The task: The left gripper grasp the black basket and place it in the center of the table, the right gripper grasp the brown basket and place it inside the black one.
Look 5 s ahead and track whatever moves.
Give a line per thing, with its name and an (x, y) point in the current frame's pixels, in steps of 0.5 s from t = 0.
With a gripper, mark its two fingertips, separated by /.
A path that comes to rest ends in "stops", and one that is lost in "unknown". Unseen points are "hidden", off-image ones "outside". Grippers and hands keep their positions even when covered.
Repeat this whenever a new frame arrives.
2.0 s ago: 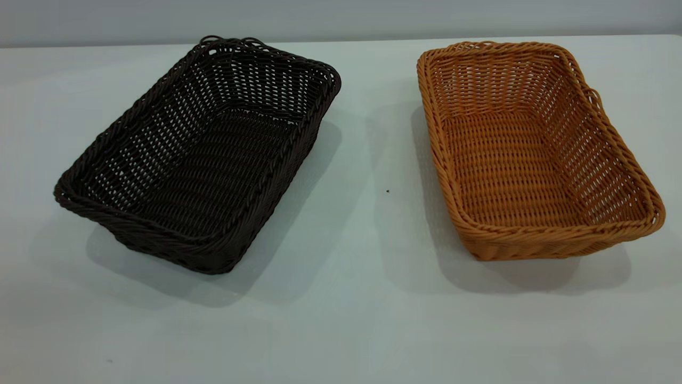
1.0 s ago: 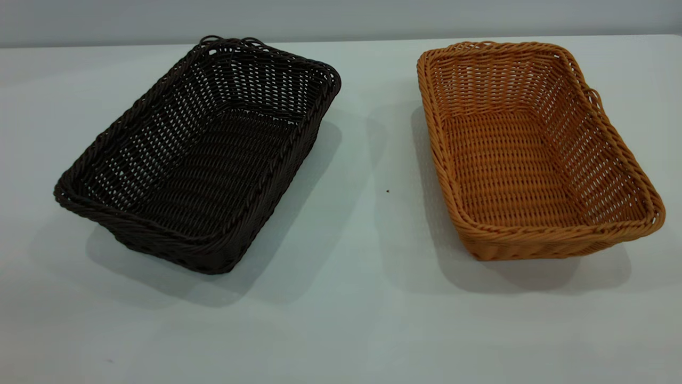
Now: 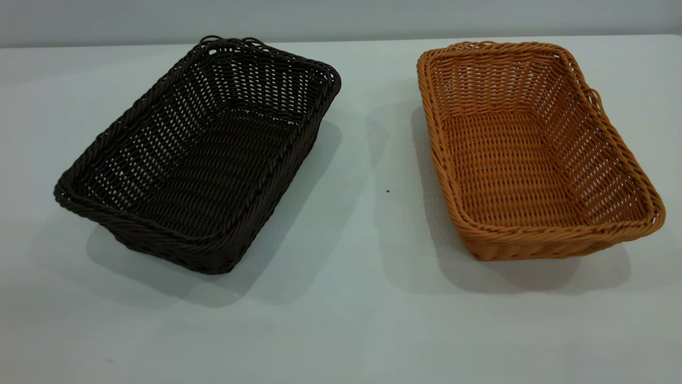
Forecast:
black wicker basket: (200, 155) (200, 155) (200, 155) (200, 155) (200, 155) (199, 153) (217, 139) (211, 93) (211, 90) (217, 95) (248, 129)
brown wicker basket: (536, 151) (536, 151) (536, 151) (536, 151) (536, 151) (536, 151) (536, 151) (536, 151) (536, 151) (539, 139) (558, 81)
robot's left gripper: outside outside outside (44, 3)/(94, 11) (103, 78)/(144, 89) (148, 116)/(171, 123) (182, 109)/(187, 111) (173, 22)/(178, 24) (174, 18)/(179, 20) (174, 18)/(179, 20) (168, 24)/(173, 27)
robot's right gripper: outside outside outside outside outside outside (649, 131)/outside (568, 149)/(605, 209) (546, 201)/(573, 260) (547, 216)/(557, 238) (566, 117)/(568, 123)

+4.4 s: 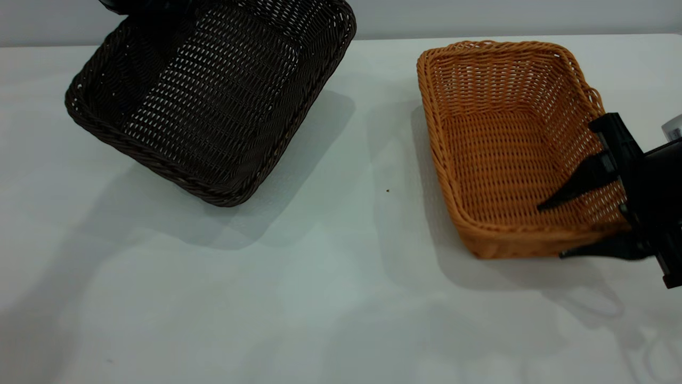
black wicker basket: (211, 89) (242, 122) (273, 155) (295, 170) (310, 173) (325, 175) (333, 184) (341, 192) stops
brown wicker basket: (535, 150) (554, 92) (573, 34) (578, 12) (573, 13) (568, 15) (572, 9) (577, 3) (484, 55) (367, 120) (346, 145)
robot's left gripper: (174, 18)/(179, 20) (170, 17)/(175, 20) (243, 64)/(246, 68) (295, 95)/(299, 98) (301, 118)/(302, 121) (352, 111)/(352, 116) (352, 101)/(350, 115) (334, 32)/(340, 62) outside outside outside
robot's right gripper: (543, 214)/(561, 250) (551, 149)/(553, 155) (657, 60)/(659, 66) (672, 42)/(674, 48) (667, 41)/(669, 46) (664, 47)/(666, 53) (663, 47)/(665, 53) outside (640, 23)/(644, 28) (516, 87)/(521, 89) (480, 126)/(484, 127)

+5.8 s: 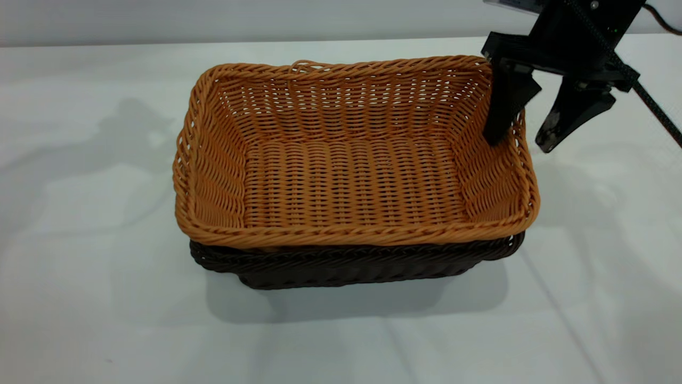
robot's right gripper: (492, 139)/(529, 145) outside outside stops

